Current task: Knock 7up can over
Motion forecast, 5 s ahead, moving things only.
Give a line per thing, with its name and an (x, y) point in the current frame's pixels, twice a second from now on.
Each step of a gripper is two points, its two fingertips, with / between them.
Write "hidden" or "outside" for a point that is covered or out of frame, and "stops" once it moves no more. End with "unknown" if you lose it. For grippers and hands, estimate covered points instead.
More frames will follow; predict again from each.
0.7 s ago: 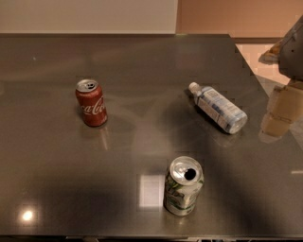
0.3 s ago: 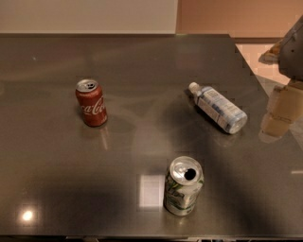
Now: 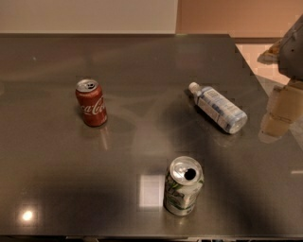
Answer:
green and silver 7up can: (184, 186) (184, 186) (184, 186) (184, 186) (184, 186) (181, 181) (179, 175) (177, 167) (175, 153) (174, 142) (175, 137)
robot gripper: (258, 60)/(263, 140) (244, 76)/(262, 159) (224, 96)/(252, 187) (203, 116)/(236, 214) (188, 128)/(216, 228) (181, 135)/(204, 213) (175, 142)/(191, 197) (169, 143)/(181, 182) (167, 131)/(176, 167) (165, 121)/(173, 154) (166, 120)/(174, 150)

